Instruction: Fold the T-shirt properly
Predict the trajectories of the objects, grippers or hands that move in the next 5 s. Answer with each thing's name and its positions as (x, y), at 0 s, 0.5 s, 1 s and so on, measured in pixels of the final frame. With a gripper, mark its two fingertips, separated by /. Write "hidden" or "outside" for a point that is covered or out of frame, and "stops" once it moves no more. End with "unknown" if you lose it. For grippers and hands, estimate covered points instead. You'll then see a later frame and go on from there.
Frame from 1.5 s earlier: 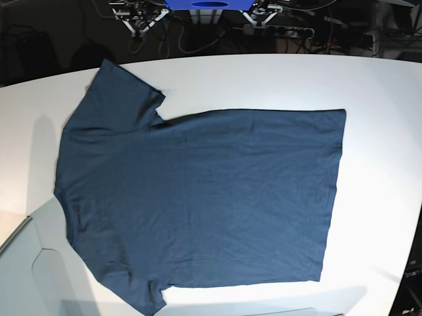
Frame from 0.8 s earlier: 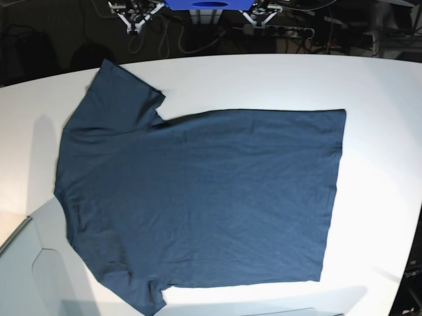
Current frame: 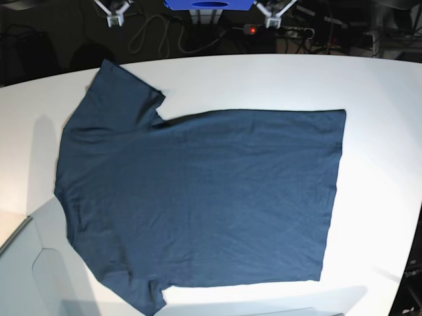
dark blue T-shirt: (191, 192) (191, 192) (191, 192) (191, 192) (191, 192) (191, 192) (191, 192) (191, 192) (191, 193) (192, 187) (197, 171)
left gripper: (105, 14)/(127, 13) (90, 32)/(120, 29) (74, 50)/(113, 45) (69, 61)/(114, 56) (71, 63)/(117, 59) (70, 65)/(117, 61) (68, 78)/(119, 76) (83, 82)/(124, 81) (103, 85)/(117, 84) (100, 81)/(106, 79) (94, 70)/(100, 68)
right gripper: (263, 16)/(282, 18) (281, 39)/(303, 39) (299, 62)/(324, 61) (330, 94)/(352, 89) (338, 120)/(357, 112) (339, 124)/(350, 119) (339, 122)/(343, 120) (338, 121)/(343, 120) (338, 121)/(343, 119) (345, 116)/(350, 115) (345, 90)/(349, 88)

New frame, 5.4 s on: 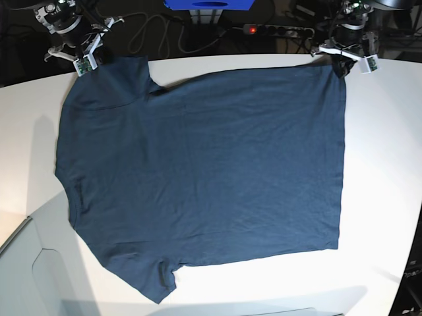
dark blue T-shirt: (197, 165) (196, 169) (199, 181) (201, 193) (203, 201) stops
left gripper: (96, 65)/(101, 63) (96, 95)/(102, 93) (95, 134)/(100, 132) (93, 172)/(99, 170) (95, 198)/(100, 196) (100, 205)/(106, 203) (84, 207)/(111, 200) (57, 196)/(107, 187) (42, 183)/(96, 175) (36, 177)/(88, 170) (30, 170)/(80, 164)
right gripper: (340, 78)/(344, 76) (349, 102)/(354, 101) (349, 121)/(353, 120) (348, 141)/(353, 139) (347, 156)/(352, 154) (347, 164)/(352, 163) (347, 169)/(356, 165) (350, 159)/(364, 150) (349, 146)/(364, 136) (342, 141)/(353, 136) (335, 137)/(341, 135)

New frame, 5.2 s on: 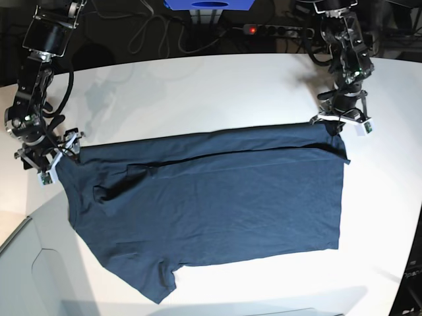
dark blue T-shirt: (203, 203) (208, 199) (208, 199) (208, 199) (208, 199) (208, 199) (208, 199) (206, 199) (200, 202) (196, 216) (192, 211)
left gripper: (28, 168)/(77, 162) (28, 170)/(76, 165) (34, 165)/(80, 161) (34, 165)/(80, 161) (34, 162)/(80, 159) (34, 158)/(80, 155) (37, 160)/(77, 157) (61, 165)/(67, 163) (54, 183)/(59, 181) (49, 218)/(54, 216) (42, 194)/(47, 192)
right gripper: (332, 136)/(337, 134) (340, 130)/(345, 129) (335, 129)/(348, 122) (346, 126)/(361, 116) (348, 129)/(362, 119) (351, 128)/(356, 126) (351, 128)/(355, 126) (352, 130)/(356, 129) (357, 146)/(361, 144) (363, 169)/(368, 167) (359, 157)/(364, 155)

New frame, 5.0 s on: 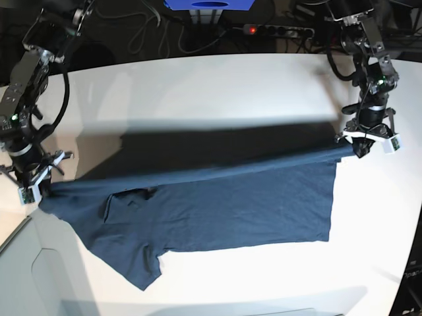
dark blue T-shirt: (192, 211) (188, 188) (185, 164) (184, 151) (183, 146) stops
left gripper: (42, 194)/(47, 192) (44, 155)/(49, 153) (45, 119)/(49, 117) (46, 102)/(51, 100) (47, 95)/(51, 93) (33, 97)/(51, 94) (10, 106)/(49, 100) (4, 123)/(50, 118) (8, 124)/(57, 118) (13, 142)/(62, 135) (19, 174)/(68, 168)
right gripper: (359, 157)/(364, 155) (349, 129)/(353, 127) (344, 103)/(348, 101) (342, 86)/(346, 85) (341, 82)/(345, 80) (347, 82)/(355, 79) (357, 83)/(370, 77) (355, 144)/(370, 137) (330, 196)/(345, 189) (321, 204)/(332, 200) (321, 206)/(328, 204)

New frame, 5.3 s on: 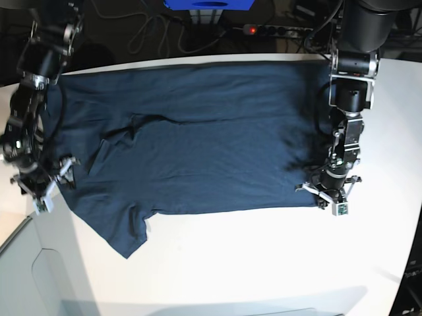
dark blue T-shirt: (183, 144) (183, 144) (183, 143) (182, 143) (182, 134) (181, 126) (181, 123) stops
left gripper: (23, 194)/(73, 188) (58, 221)/(98, 219) (55, 212)/(89, 215) (73, 214)/(83, 214) (67, 194)/(72, 193) (67, 175)/(72, 173) (50, 165)/(76, 163) (33, 165)/(78, 164) (29, 168)/(79, 169) (30, 171)/(80, 173) (30, 173)/(80, 176)
right gripper: (321, 207)/(326, 206) (320, 207)/(325, 205) (320, 206)/(324, 204) (315, 199)/(320, 198) (323, 189)/(328, 188) (328, 172)/(333, 170) (326, 162)/(335, 158) (321, 160)/(335, 155) (323, 160)/(339, 156) (330, 159)/(346, 154) (335, 159)/(350, 153)

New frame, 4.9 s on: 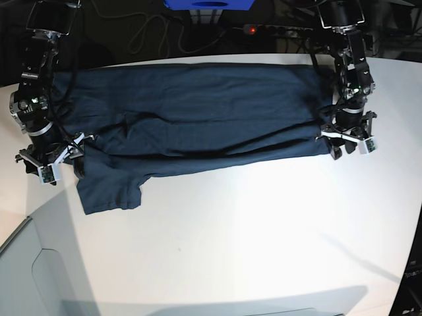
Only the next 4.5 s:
dark blue T-shirt: (181, 122) (181, 122) (181, 122) (181, 123) (182, 123) (182, 123) (182, 123) (182, 125) (181, 131) (182, 138)
left gripper: (30, 173)/(80, 176) (30, 174)/(80, 176) (30, 174)/(80, 177) (32, 192)/(82, 194) (46, 206)/(90, 203) (61, 206)/(92, 201) (70, 202)/(86, 199) (75, 207)/(81, 205) (73, 226)/(78, 224) (67, 234)/(73, 232)
right gripper: (336, 159)/(351, 153) (335, 158)/(346, 154) (333, 158)/(340, 155) (335, 162)/(340, 161) (336, 165)/(341, 163) (336, 164)/(340, 163) (336, 164)/(341, 163) (337, 170)/(342, 169) (340, 184)/(344, 183) (344, 203)/(348, 201)

